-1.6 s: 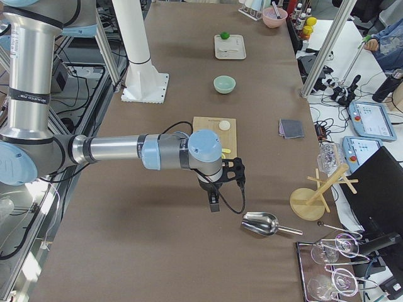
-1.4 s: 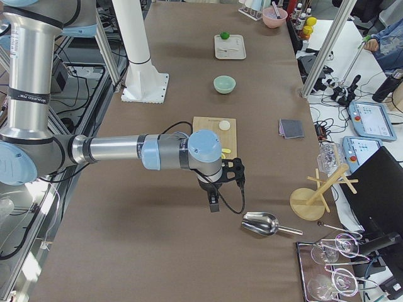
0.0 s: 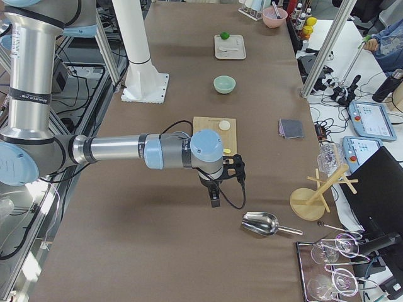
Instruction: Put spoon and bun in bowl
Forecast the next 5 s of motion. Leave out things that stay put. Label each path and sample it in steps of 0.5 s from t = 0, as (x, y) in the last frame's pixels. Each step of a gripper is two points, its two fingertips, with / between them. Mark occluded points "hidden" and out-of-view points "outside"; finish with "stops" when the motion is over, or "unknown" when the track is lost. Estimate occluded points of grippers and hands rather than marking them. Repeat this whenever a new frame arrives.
white spoon: (229, 50) (229, 50) (229, 50) (229, 50) (229, 50) (229, 50) (229, 50) (230, 50) (229, 56) (225, 70) (227, 78)
left gripper: (216, 207)/(216, 203) (219, 196)/(219, 191) (223, 184)/(223, 180) (226, 165)/(226, 162) (227, 144)/(227, 140) (226, 137)/(226, 133) (226, 134)/(226, 131) (227, 132)/(227, 129) (227, 131)/(227, 127) stops
right gripper: outside outside outside outside (231, 33)/(231, 30) (231, 47)/(232, 44) (231, 51)/(231, 48) (232, 52)/(232, 49) (232, 57)/(232, 55) (228, 71)/(229, 69) (229, 79)/(230, 77)

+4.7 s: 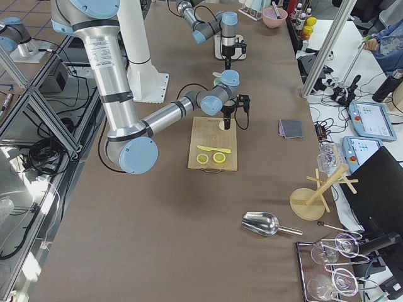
white bun: (225, 125) (225, 125) (226, 123) (227, 118) (228, 114) (227, 107) (225, 98) (222, 88) stops
white spoon: (224, 75) (229, 80) hidden hidden hidden hidden hidden (232, 84) stops
left gripper: (227, 130)/(227, 126) (225, 128)/(225, 124) (225, 124)/(225, 121) (226, 120)/(226, 117) (227, 116)/(227, 112) (227, 109)/(227, 106) (225, 100)/(224, 97) (222, 91)/(221, 88) (225, 111)/(224, 107) (231, 148)/(229, 143) (232, 180)/(230, 175)
right gripper: (227, 75)/(228, 74) (230, 81)/(231, 79) (233, 81)/(233, 79) (235, 78)/(236, 76) (238, 75)/(238, 73) (240, 66)/(240, 64) (241, 51)/(241, 48) (242, 35)/(242, 33) outside outside outside

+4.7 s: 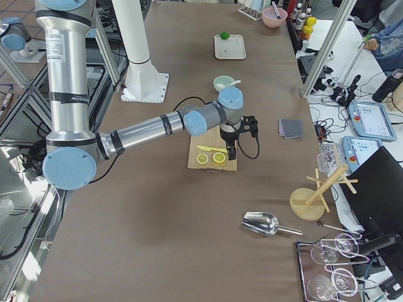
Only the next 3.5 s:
left gripper: (232, 160)/(231, 155) (232, 190)/(230, 185) (231, 211)/(228, 207) (228, 212)/(226, 208) (225, 214)/(223, 209) (223, 215)/(220, 211) (221, 218)/(219, 214) (220, 220)/(218, 216)

